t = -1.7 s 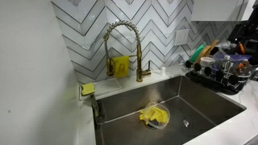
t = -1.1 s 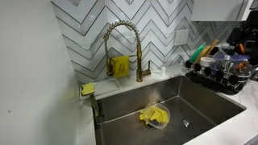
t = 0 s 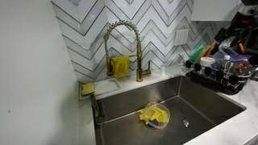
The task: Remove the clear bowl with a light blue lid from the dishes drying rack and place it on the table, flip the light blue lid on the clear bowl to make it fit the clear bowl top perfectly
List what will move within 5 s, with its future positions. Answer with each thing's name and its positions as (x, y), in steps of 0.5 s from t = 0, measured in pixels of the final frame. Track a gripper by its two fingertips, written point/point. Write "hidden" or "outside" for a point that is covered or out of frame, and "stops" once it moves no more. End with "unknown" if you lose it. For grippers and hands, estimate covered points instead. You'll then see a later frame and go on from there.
clear plastic bowl: (231, 58) (231, 58) (231, 58) (231, 58) (232, 58) (234, 57) (239, 54) hidden hidden hidden hidden
light blue lid: (233, 58) (233, 58) (233, 58) (233, 58) (233, 58) (236, 57) (241, 56) hidden hidden hidden hidden
gripper: (231, 46)/(216, 48) (229, 48)/(215, 49) (230, 51)/(217, 51) (227, 52)/(218, 52) (222, 55)/(217, 54) (220, 53)/(219, 53) (228, 52)/(226, 52) (241, 51)/(239, 51) (256, 57)/(254, 58) outside outside

